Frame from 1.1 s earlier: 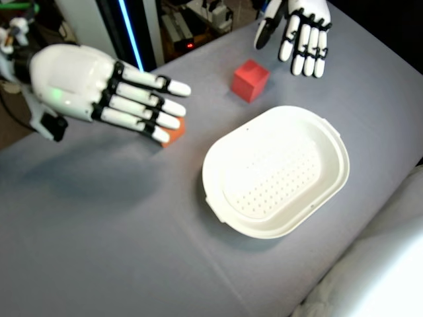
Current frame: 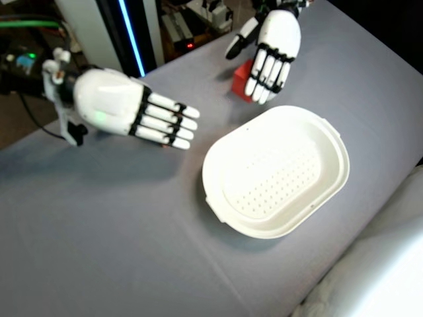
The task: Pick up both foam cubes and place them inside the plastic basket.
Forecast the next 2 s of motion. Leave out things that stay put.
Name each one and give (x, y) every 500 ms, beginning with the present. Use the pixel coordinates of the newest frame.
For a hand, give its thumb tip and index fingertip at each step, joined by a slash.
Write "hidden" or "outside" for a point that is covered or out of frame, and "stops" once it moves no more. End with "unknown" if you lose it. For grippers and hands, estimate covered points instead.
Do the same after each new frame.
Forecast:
red foam cube: (250, 81) (272, 92) (294, 104) (293, 117) (285, 130)
orange foam cube: (165, 126) (193, 133) (220, 139) (250, 151) (280, 164)
left robot hand: (149, 94)/(199, 114) (180, 109)/(223, 122) (211, 123)/(246, 130) (215, 108)/(256, 124) (212, 87)/(263, 114)
right robot hand: (228, 57)/(248, 94) (253, 75)/(267, 103) (278, 93)/(286, 111) (281, 86)/(307, 104) (280, 73)/(328, 94)

